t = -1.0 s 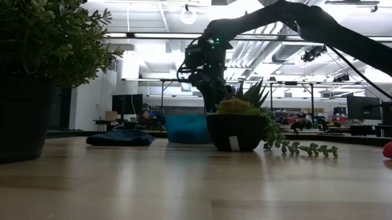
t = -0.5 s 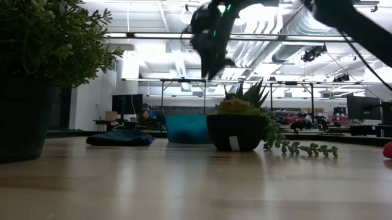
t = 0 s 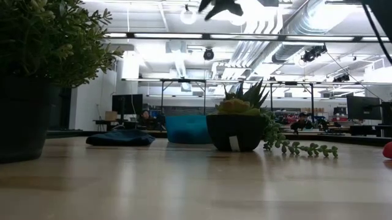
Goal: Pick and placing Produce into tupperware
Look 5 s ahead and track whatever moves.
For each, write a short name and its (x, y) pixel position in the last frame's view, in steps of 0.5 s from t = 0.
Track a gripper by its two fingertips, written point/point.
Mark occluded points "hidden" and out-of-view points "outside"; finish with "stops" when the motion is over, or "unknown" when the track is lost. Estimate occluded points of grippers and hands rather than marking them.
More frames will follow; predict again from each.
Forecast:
robot's left gripper: outside outside outside outside (103, 24)/(102, 22) (100, 41)/(99, 39) stops
robot's right gripper: (200, 15)/(205, 21) outside/(202, 1) outside outside outside outside outside outside outside outside outside

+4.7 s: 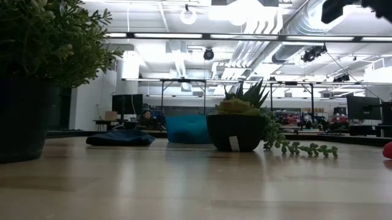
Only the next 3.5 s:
robot's right gripper: outside outside (317, 24)/(307, 33) (320, 71)/(313, 81) stops

